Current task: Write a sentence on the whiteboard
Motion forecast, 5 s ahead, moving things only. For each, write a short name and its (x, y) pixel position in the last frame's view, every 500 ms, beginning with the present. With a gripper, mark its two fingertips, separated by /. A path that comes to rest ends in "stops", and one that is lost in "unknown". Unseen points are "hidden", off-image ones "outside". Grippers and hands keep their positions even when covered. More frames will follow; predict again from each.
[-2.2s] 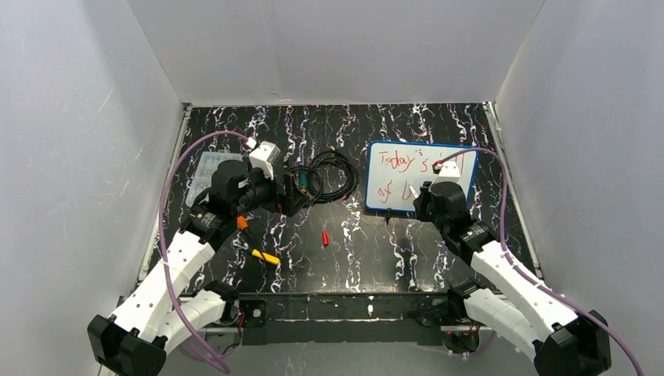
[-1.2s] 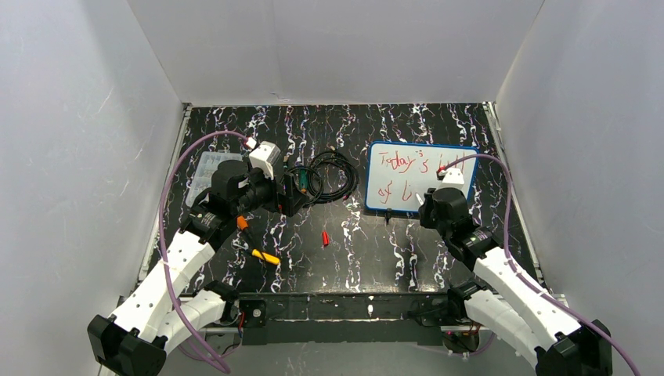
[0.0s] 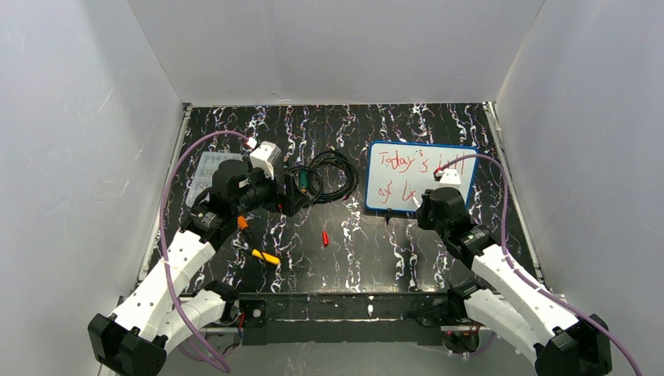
white marker pen: (422, 210) (425, 204) (424, 207) (423, 211) (421, 211) (429, 202) (429, 205) (429, 207) (430, 198) (429, 205) (427, 209)
robot's right gripper: (419, 210)/(422, 211) (422, 204)/(425, 204) (421, 208)/(424, 208) (419, 214)/(422, 215) (415, 210)/(417, 210) (425, 202)/(428, 202) (426, 205)/(428, 206) (426, 208)/(429, 208) (427, 197)/(430, 197) (426, 206)/(429, 207) (423, 211)/(426, 212)

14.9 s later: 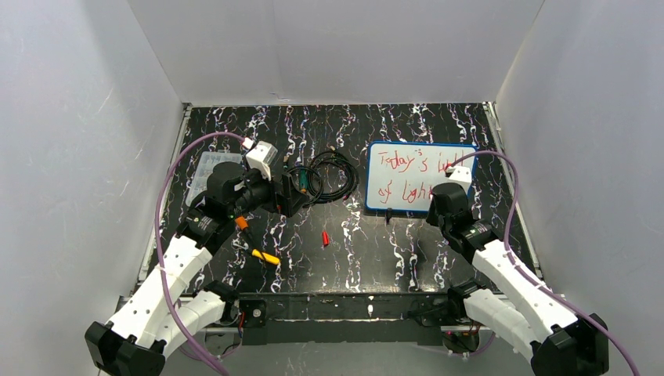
white marker pen: (435, 207) (421, 199) (398, 202) (396, 207) (396, 206) (395, 206) (393, 208) (381, 218) (366, 234) (364, 243) (360, 251)
red marker cap: (326, 239) (326, 239) (326, 239) (326, 239) (325, 240) (324, 241) hidden hidden (326, 250) (328, 256) (330, 260)
robot's left gripper: (286, 187)/(308, 196) (287, 191)/(309, 198) (296, 234)/(314, 234) (314, 249)/(328, 249) (320, 241)/(329, 241) (321, 239)/(326, 240) (322, 240)/(323, 240) (314, 230)/(314, 231) (325, 256)/(325, 256) (327, 261)/(327, 261) (328, 263)/(328, 264)
robot's right gripper: (433, 208)/(436, 209) (424, 196)/(427, 196) (399, 205)/(401, 205) (397, 210)/(399, 209) (397, 210)/(399, 209) (397, 210)/(399, 208) (397, 210)/(399, 209) (382, 221)/(384, 220) (371, 239)/(372, 238) (369, 250)/(369, 249) (368, 252)/(368, 251)

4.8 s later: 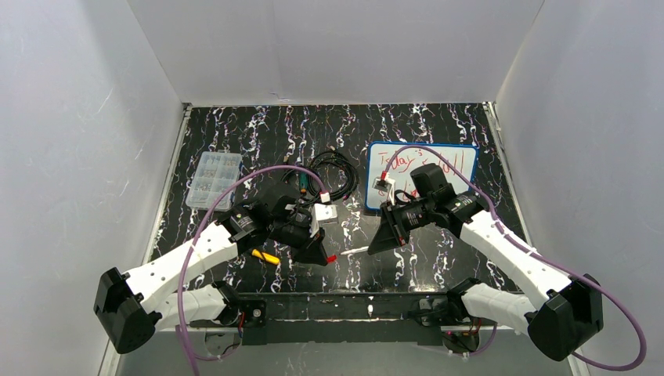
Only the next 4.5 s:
white marker pen: (362, 249) (357, 253) (355, 255) (353, 258) (352, 261) (350, 265) (348, 263) (348, 251) (346, 236) (349, 225)
red marker cap: (330, 260) (331, 260) (331, 262) (331, 264) (331, 269) (331, 273) (330, 270) (331, 251) (329, 227) (334, 212)
robot's left gripper: (328, 263)/(328, 263) (328, 264)/(328, 265) (328, 265)/(328, 265) (328, 268)/(328, 268) (330, 271)/(330, 271) (329, 274)/(329, 275) (329, 278)/(329, 279) (312, 207)/(326, 222) (263, 185)/(289, 187) (227, 178)/(259, 173)
robot's right gripper: (368, 251)/(369, 250) (367, 254)/(367, 253) (366, 255)/(366, 254) (364, 257)/(365, 256) (358, 262)/(359, 261) (351, 266)/(352, 265) (350, 271)/(350, 270) (347, 253)/(349, 252) (340, 230)/(355, 225) (382, 177)/(411, 176)

